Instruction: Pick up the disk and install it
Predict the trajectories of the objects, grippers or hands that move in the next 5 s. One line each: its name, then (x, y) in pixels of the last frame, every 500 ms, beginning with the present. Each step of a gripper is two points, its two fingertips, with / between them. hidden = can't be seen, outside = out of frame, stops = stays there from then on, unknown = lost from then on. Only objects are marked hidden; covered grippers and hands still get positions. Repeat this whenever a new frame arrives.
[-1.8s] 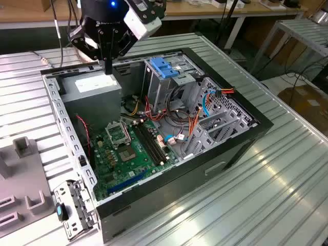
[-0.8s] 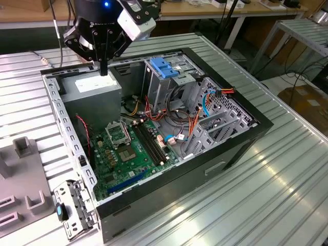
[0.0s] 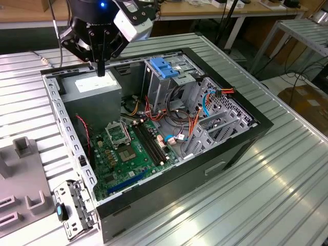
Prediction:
gripper: (102, 75)/(102, 75) (101, 76)/(100, 76) (100, 76)/(99, 76) (99, 76)/(98, 76) (98, 77)/(97, 77) (97, 77)/(96, 77) (96, 77)/(95, 77) (95, 78)/(94, 78) (93, 78)/(93, 78) stops

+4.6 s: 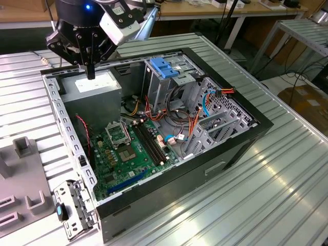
gripper: (92, 78)/(92, 78) (91, 79)/(91, 79) (90, 79)/(90, 79) (89, 79)/(89, 79) (88, 80)/(88, 80) (87, 80)/(87, 80) (86, 80)/(86, 80) (86, 80)/(85, 80) stops

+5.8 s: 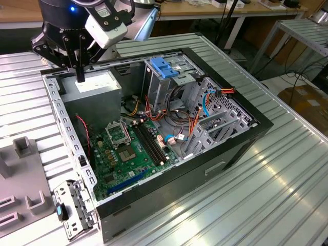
gripper: (82, 81)/(82, 81) (81, 82)/(81, 82) (73, 83)/(73, 83) (59, 86)/(59, 86) (49, 89)/(48, 89) (37, 92)/(36, 92) (25, 95)/(25, 95) (14, 97)/(14, 98) (2, 101)/(2, 101) outside outside

